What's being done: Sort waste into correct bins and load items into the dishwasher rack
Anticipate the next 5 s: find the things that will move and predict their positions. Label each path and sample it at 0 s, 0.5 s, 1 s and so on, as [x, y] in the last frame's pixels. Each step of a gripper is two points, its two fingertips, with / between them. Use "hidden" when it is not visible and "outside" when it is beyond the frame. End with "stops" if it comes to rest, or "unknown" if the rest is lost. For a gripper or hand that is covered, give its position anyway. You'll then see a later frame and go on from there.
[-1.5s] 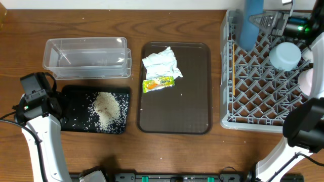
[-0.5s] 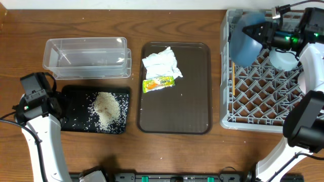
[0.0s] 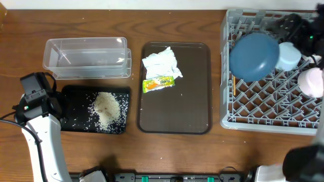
robot's left gripper: [52, 125]/[62, 101] [52, 125]/[62, 101] [52, 125]/[62, 101] [52, 125]/[62, 101] [52, 125]/[62, 101] [52, 125]/[62, 101] [53, 125]/[63, 100] [88, 85]/[97, 65] [133, 63]/[159, 59] [147, 57]/[170, 56] [161, 65]/[179, 67]
robot's right gripper: [280, 21]/[297, 36] [260, 29]/[276, 40] [243, 37]/[259, 44] [173, 44]/[191, 42] [158, 60]/[175, 59] [176, 41]/[200, 43] [259, 28]/[284, 42] [261, 30]/[285, 45] stops

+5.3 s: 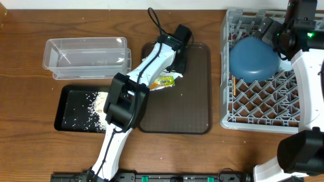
white paper napkin: [161, 65] [161, 65] [161, 65] [169, 59] [149, 48] [103, 50] [95, 58] [96, 63] stops
white paper napkin: [162, 65] [162, 65] [162, 65] [179, 66] [183, 66] [183, 66] [183, 66] [183, 66] [183, 66] [183, 66] [174, 64]
robot's left gripper: [167, 66]/[180, 69] [166, 66]/[174, 68] [169, 69]/[170, 69] [170, 50]/[171, 50] [145, 45]/[146, 45] [97, 34]/[97, 34] [90, 55]/[93, 51] [113, 49]/[124, 42] [163, 58]/[179, 60] [167, 67]/[182, 70] [174, 69]/[174, 70]

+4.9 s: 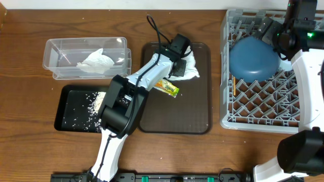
white paper napkin: [182, 65] [140, 61] [98, 56] [88, 57] [87, 59] stops
yellow-green snack wrapper: [163, 85] [163, 85] [163, 85] [163, 85] [163, 85] [163, 85] [163, 85] [159, 83] [140, 71] [122, 59] [108, 53]
robot's left gripper: [174, 69]/[175, 69] [145, 44]/[145, 44] [86, 55]/[86, 54] [82, 60]/[87, 49] [121, 57]/[131, 52] [145, 86]/[154, 77] [153, 88]/[160, 78] [156, 95]/[162, 85] [159, 91]/[159, 90] [136, 63]/[136, 62] [89, 53]/[89, 52]

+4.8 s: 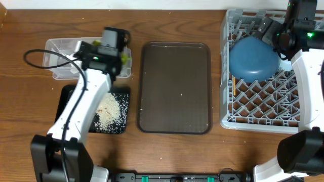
yellow-green snack wrapper: [111, 52] [105, 55] [98, 59] stops
robot's left gripper: [102, 56]/[103, 55] [84, 59]/[88, 46] [76, 97]/[85, 80] [79, 142]/[91, 121] [78, 147]/[92, 125] [81, 114]/[103, 104] [86, 106]/[109, 101] [88, 104]/[112, 102] stops

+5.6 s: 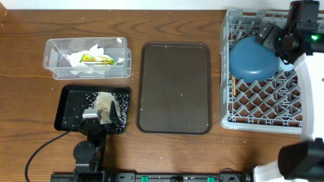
robot's right gripper: [262, 37]/[287, 51] [260, 38]/[286, 52] [243, 77]/[268, 84] [243, 94]/[269, 98] [240, 100]/[266, 101] [236, 104]/[265, 102] stops

